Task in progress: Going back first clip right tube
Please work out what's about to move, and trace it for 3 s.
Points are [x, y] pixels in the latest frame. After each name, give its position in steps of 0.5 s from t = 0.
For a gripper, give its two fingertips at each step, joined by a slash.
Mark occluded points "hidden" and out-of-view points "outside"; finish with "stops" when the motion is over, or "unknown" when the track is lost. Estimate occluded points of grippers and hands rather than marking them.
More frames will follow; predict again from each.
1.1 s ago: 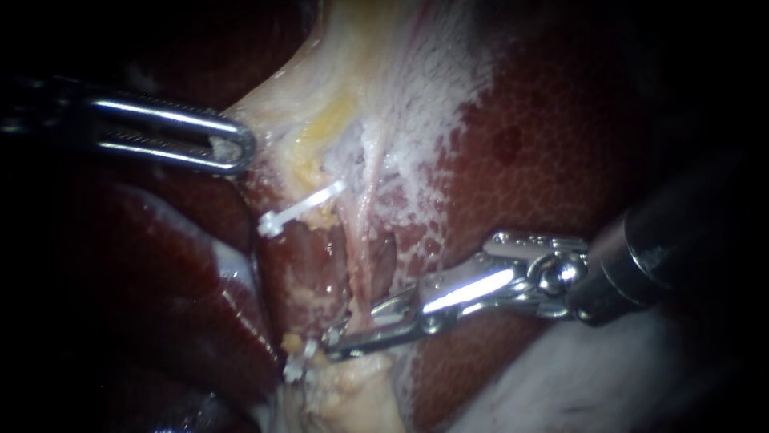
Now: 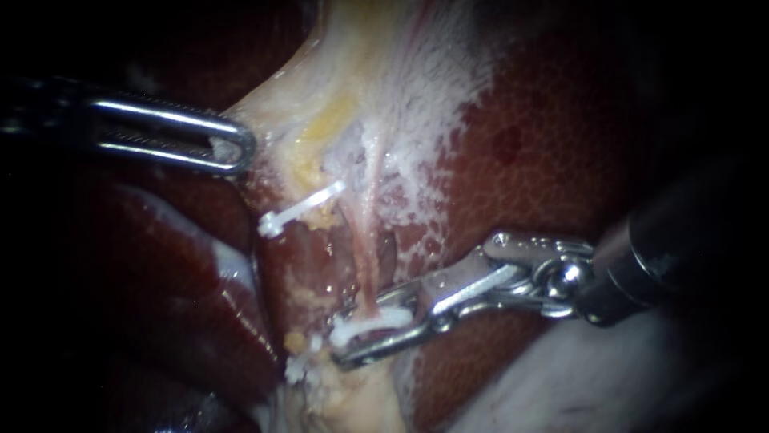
pale gallbladder tissue: [339, 106] [339, 106] [339, 106] [339, 106] [341, 109] [345, 113] [350, 118]
left gripper: [256, 153]/[250, 147] [256, 154]/[250, 148] [254, 154]/[248, 148] [251, 155]/[246, 149] [255, 159]/[249, 157] [263, 165]/[256, 170] [272, 171]/[263, 183]
right gripper: [334, 320]/[336, 362] [340, 301]/[350, 374] [334, 281]/[352, 358] [366, 263]/[384, 340] [400, 244]/[416, 324] [436, 226]/[449, 310] [472, 208]/[482, 296]

